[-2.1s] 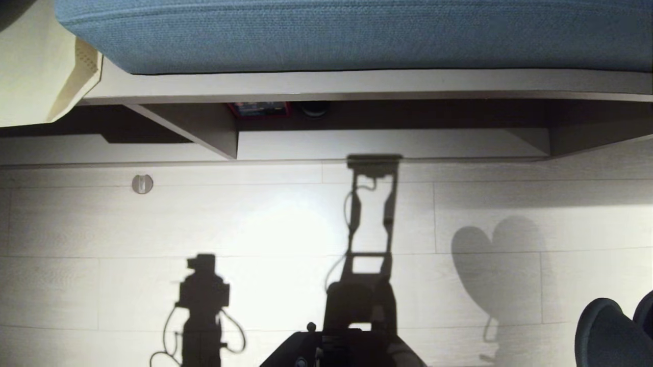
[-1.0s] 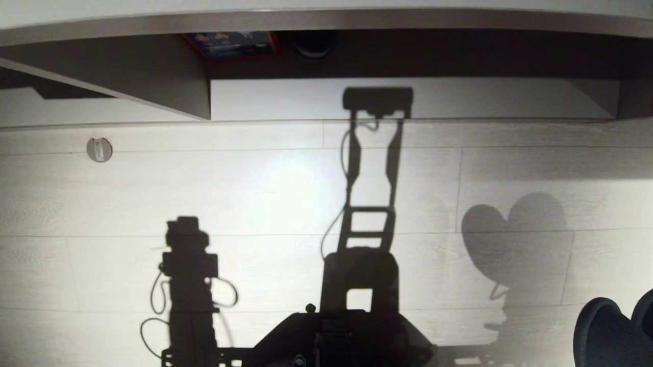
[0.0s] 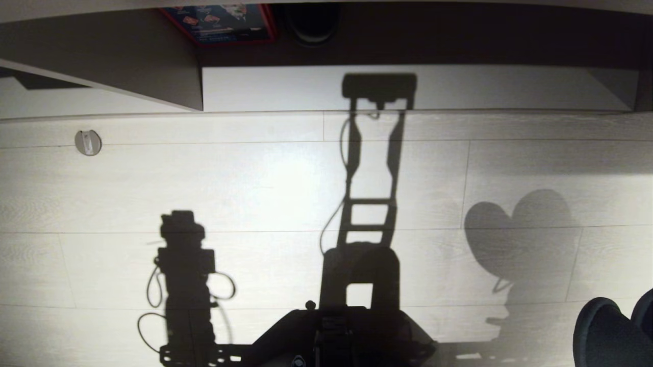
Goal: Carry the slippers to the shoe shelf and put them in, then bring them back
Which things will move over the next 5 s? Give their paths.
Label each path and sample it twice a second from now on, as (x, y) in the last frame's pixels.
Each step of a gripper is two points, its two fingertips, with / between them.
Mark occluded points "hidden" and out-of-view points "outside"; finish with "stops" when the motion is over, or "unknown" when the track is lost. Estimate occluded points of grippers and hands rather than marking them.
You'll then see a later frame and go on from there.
dark slipper: (610, 337) (611, 337) (611, 337) (619, 318) (633, 285) (613, 265) (592, 245) (572, 212) (559, 170) (560, 138) (552, 119)
dark slipper: (644, 314) (644, 314) (645, 314) hidden hidden hidden (633, 219) (622, 206) (608, 168) (607, 139) (598, 121)
robot's right gripper: outside outside outside outside outside (628, 273)/(631, 273) (596, 229)/(599, 229) (577, 193)/(580, 193) (566, 158)/(568, 158) (575, 121)/(578, 121) (568, 108)/(570, 108)

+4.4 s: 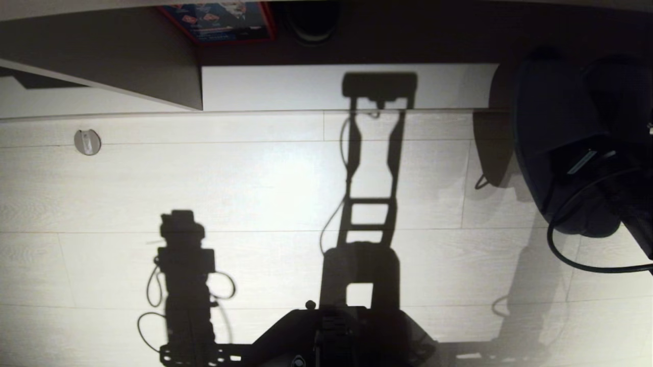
dark slipper: (561, 142) (554, 123) (544, 105) (530, 88) (519, 81) (516, 79) (520, 74) stops
dark slipper: (609, 143) (600, 125) (591, 108) (579, 91) (571, 83) (568, 81) (569, 78) stops
robot's right gripper: (574, 130)/(576, 131) (570, 109)/(572, 110) (559, 99)/(562, 99) (553, 70)/(555, 70) (543, 68)/(546, 68) (539, 68)/(542, 68) (543, 60)/(545, 60) (550, 53)/(553, 53) stops

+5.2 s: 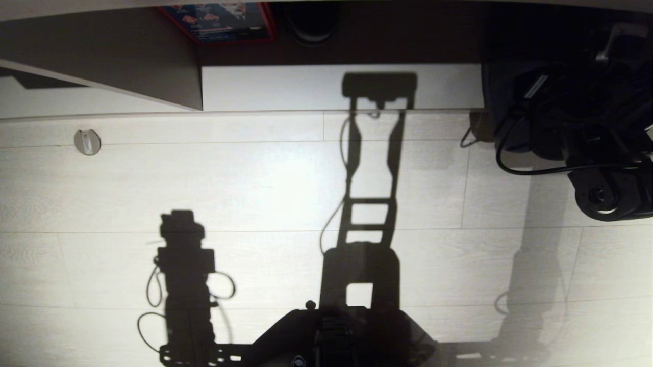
dark slipper: (521, 73) (515, 74) (506, 74) (499, 75) (495, 76) (501, 76) (504, 76) (501, 78) stops
robot's right gripper: (551, 58)/(554, 58) (533, 60)/(565, 62) (523, 63)/(573, 66) (515, 71)/(572, 72) (517, 69)/(581, 68) (526, 62)/(594, 61) (533, 54)/(604, 54) (518, 76)/(586, 75) (514, 96)/(581, 97) (522, 104)/(593, 105) (550, 103)/(629, 106)

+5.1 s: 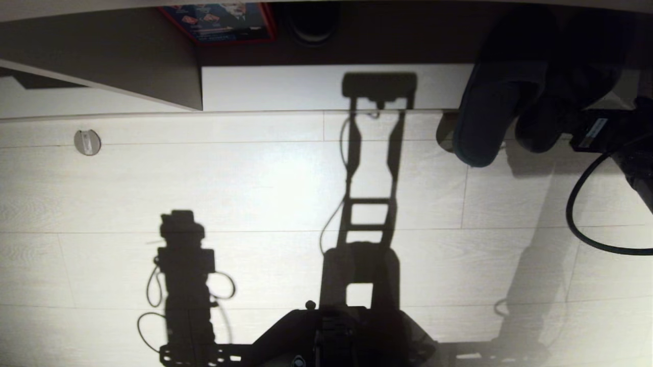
robot's right gripper: (558, 103)/(639, 106) (584, 121)/outside (605, 168)/outside (633, 222)/outside outside outside outside outside outside outside outside

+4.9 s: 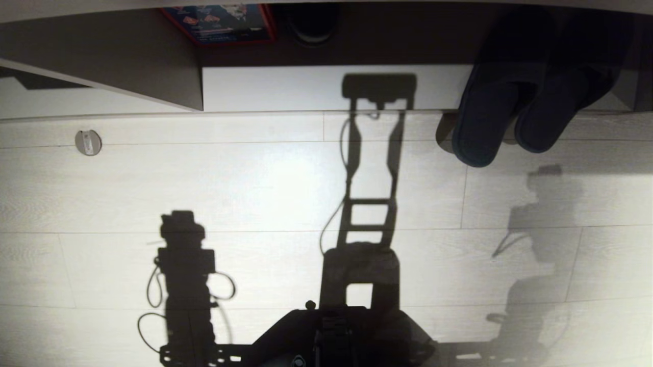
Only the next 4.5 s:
robot's right gripper: outside (649, 262)/(651, 262) (628, 232)/(630, 232) (614, 215)/(616, 215) (575, 207)/(592, 206) (555, 192)/(606, 192) (545, 180)/(608, 182) (534, 158)/(599, 161) (519, 142)/(583, 147) (518, 131)/(582, 139)

